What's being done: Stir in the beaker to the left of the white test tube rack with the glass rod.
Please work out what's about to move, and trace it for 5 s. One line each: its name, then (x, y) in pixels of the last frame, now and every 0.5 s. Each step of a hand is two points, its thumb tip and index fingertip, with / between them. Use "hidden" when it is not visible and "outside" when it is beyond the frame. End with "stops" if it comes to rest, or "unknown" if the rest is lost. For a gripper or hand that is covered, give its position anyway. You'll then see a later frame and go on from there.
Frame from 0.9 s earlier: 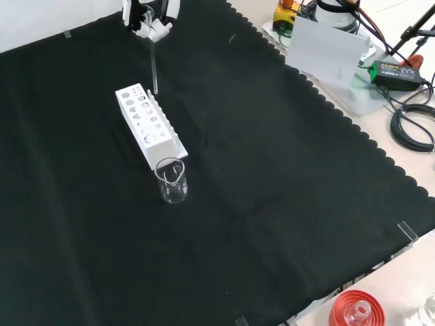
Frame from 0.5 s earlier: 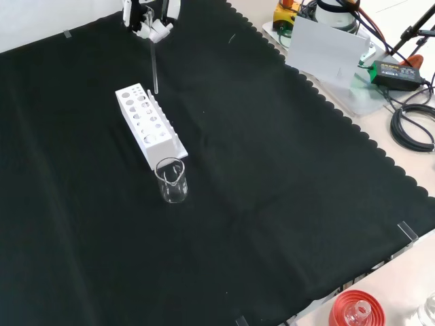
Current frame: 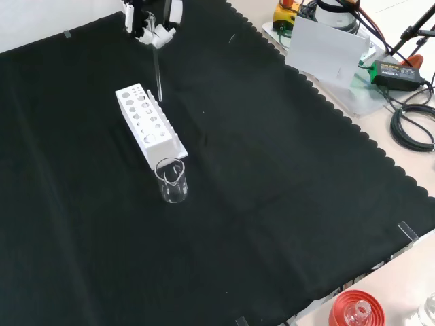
glass rod: (156, 58) (164, 78) (173, 98) (172, 112) (168, 123) (165, 121) (161, 122) (159, 128) (161, 138) (161, 148) (152, 149)
white five-fingered robot hand: (157, 43)/(149, 39) (168, 62)/(159, 58) (178, 81)/(170, 78) (176, 95)/(168, 92) (171, 105)/(164, 102) (166, 103)/(159, 101) (162, 105)/(154, 104) (159, 111)/(151, 110) (160, 123)/(152, 121) (159, 133)/(152, 131) (147, 134)/(139, 133)

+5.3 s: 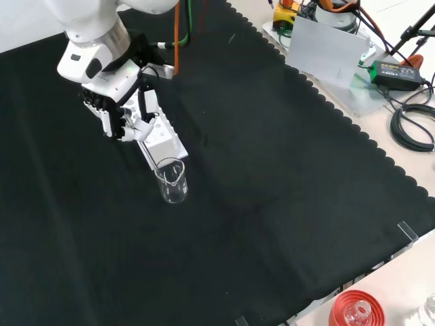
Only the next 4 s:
glass rod: (147, 150) (152, 148) (167, 146) (162, 150) (159, 150) (159, 146) (160, 141) (164, 144) (162, 154)
white five-fingered robot hand: (140, 135)/(132, 134) (148, 133)/(139, 132) (167, 133)/(159, 132) (162, 136)/(154, 136) (157, 135)/(149, 134) (156, 131)/(148, 129) (158, 125)/(150, 124) (163, 129)/(155, 128) (160, 139)/(152, 138)

